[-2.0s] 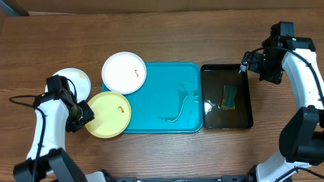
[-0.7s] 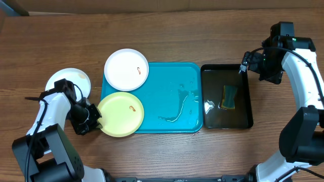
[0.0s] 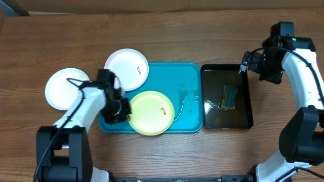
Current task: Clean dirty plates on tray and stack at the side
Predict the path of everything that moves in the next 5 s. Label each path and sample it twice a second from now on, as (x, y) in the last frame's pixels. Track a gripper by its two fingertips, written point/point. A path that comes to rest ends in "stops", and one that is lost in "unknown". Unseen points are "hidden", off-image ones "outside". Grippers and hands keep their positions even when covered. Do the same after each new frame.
yellow plate: (151, 113) (159, 107) (168, 102) stops
robot's left gripper: (129, 119)/(129, 119) (141, 106)/(141, 106) (148, 104)/(148, 103) (144, 101)/(146, 101) (140, 99)/(149, 98) (146, 100)/(146, 100) (146, 101)/(146, 101) (145, 102)/(147, 101) stops
robot's right gripper: (240, 69)/(263, 79) (240, 69)/(263, 79) (240, 69)/(263, 79) (240, 69)/(263, 79) (235, 75)/(255, 85) (239, 94)/(250, 98) (222, 98)/(237, 100) (220, 108)/(239, 111) (220, 95)/(235, 98) (221, 92)/(227, 93) (221, 97)/(228, 98)

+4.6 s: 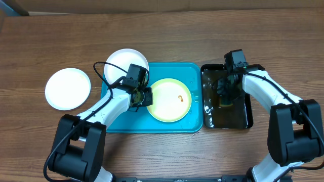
green and yellow sponge: (226, 97) (224, 99) (227, 96) (228, 91) (231, 87) hidden hidden hidden hidden (174, 99) (178, 99)
robot's left gripper: (144, 99)/(148, 99) (142, 101)/(147, 101) (145, 102)/(145, 102) (142, 103)/(142, 103) stops
robot's right gripper: (218, 91)/(229, 93) (220, 97)/(227, 98) (226, 95)/(226, 95) (228, 92)/(228, 92) (231, 86)/(231, 86) (223, 83)/(223, 83) (180, 80)/(180, 80) (180, 90)/(181, 90) (179, 93)/(179, 93) (176, 97)/(176, 97) (168, 101)/(168, 101)

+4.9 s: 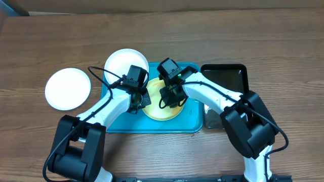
yellow plate: (163, 99) (163, 98) (162, 98) (162, 98) (162, 97) (165, 81) (191, 80) (216, 78) (220, 80) (217, 81) (220, 82)
green and yellow sponge: (173, 100) (195, 96) (217, 93) (230, 92) (230, 92) (230, 91) (230, 91) hidden hidden hidden hidden
robot's left gripper: (140, 103)/(140, 103) (140, 103)/(140, 102) (138, 103)/(139, 102) (139, 102)/(139, 102) (139, 106)/(139, 106) (141, 82)/(142, 82) (165, 75)/(165, 75) (190, 77)/(191, 77) (203, 75)/(203, 75) (204, 75)/(204, 75) (206, 78)/(206, 78)
robot's right gripper: (170, 100)/(170, 100) (196, 76)/(197, 76) (228, 86)/(228, 86) (227, 91)/(234, 93) (226, 69)/(249, 75) (249, 58)/(274, 67) stops

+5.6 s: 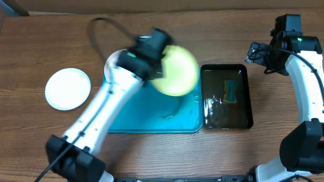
yellow plate: (174, 71) (101, 77) (70, 81) (65, 85) (67, 87) stops
pinkish white plate: (126, 70) (126, 70) (126, 70) (126, 70) (126, 70) (126, 70) (126, 70) (127, 71) (131, 73) (140, 86) (141, 86)
robot's left gripper: (148, 71)/(149, 71) (73, 86)/(74, 86) (48, 103)/(48, 103) (48, 101)/(48, 101) (45, 103)/(50, 95) (84, 85)/(100, 73) (101, 80)/(112, 75) (103, 85)/(112, 81) (112, 84)/(112, 84) (121, 100)/(125, 98) (117, 97)/(129, 94)

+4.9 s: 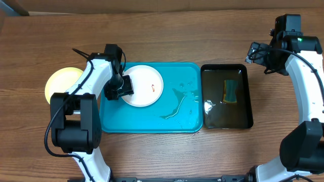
pinkish white plate: (141, 86) (141, 86) (143, 85) (144, 84) (146, 84) (147, 83) stops
robot's left gripper: (118, 98)/(130, 95) (118, 89)/(129, 86) (118, 91)/(128, 88) (125, 88)/(126, 88) (127, 88)/(129, 87) stops
robot's right gripper: (249, 58)/(274, 67) (249, 58)/(274, 67) (249, 58)/(274, 67) (247, 57)/(271, 66) (228, 83)/(245, 89) (222, 94)/(238, 97) (223, 96)/(231, 97) (222, 97)/(226, 97) (218, 85)/(233, 88) (217, 85)/(234, 89) (218, 79)/(236, 83)

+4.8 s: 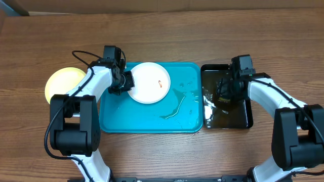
pinkish white plate: (148, 83) (148, 83) (149, 83) (149, 83) (149, 83) (152, 83) (154, 85) (156, 89) (157, 90) stops
green and yellow sponge: (225, 92) (225, 92) (225, 93) (226, 94) (227, 100) (230, 96) (230, 96) (231, 83) (216, 71) (191, 66) hidden
robot's left gripper: (127, 88)/(130, 87) (126, 87)/(134, 85) (124, 86)/(135, 83) (127, 86)/(131, 85) (126, 86)/(135, 84) (132, 91)/(132, 91) (133, 91)/(134, 91) (133, 95)/(136, 94) (136, 95)/(136, 95) stops
robot's right gripper: (218, 89)/(234, 92) (220, 77)/(233, 79) (218, 87)/(234, 91) (225, 95)/(226, 95) (227, 101)/(227, 101) (231, 99)/(231, 99) (231, 96)/(231, 96) (233, 88)/(233, 88) (223, 70)/(223, 70) (179, 76)/(179, 76) (175, 85)/(175, 85)

